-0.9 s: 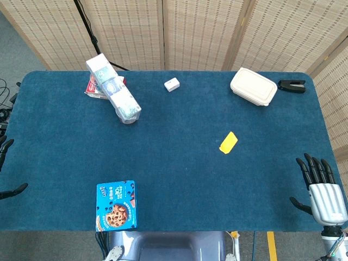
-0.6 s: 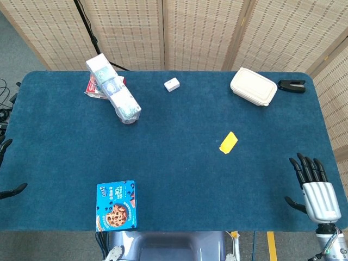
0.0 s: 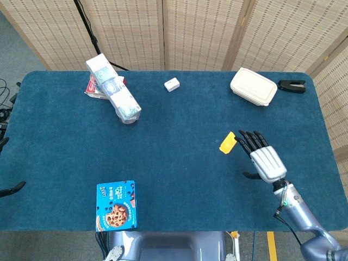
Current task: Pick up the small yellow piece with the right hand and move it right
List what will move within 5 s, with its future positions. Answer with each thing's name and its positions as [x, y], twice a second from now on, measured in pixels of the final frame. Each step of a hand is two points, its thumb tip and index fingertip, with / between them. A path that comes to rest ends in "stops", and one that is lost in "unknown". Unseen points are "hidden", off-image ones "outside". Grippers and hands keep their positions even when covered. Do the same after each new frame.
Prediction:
small yellow piece: [228, 142] [228, 142] [228, 142] [228, 142] [228, 142] [228, 141] [229, 141] [230, 140] [237, 131] [265, 98] [265, 121]
right robot hand: [244, 173]/[235, 138] [232, 158]/[220, 126] [228, 157]/[215, 127] [225, 156]/[213, 126] [223, 152]/[214, 123] [224, 151]/[218, 131] [224, 148]/[221, 140] [224, 147]/[223, 143] [233, 135]/[233, 130] [263, 105]/[264, 99] [267, 124]/[272, 99]

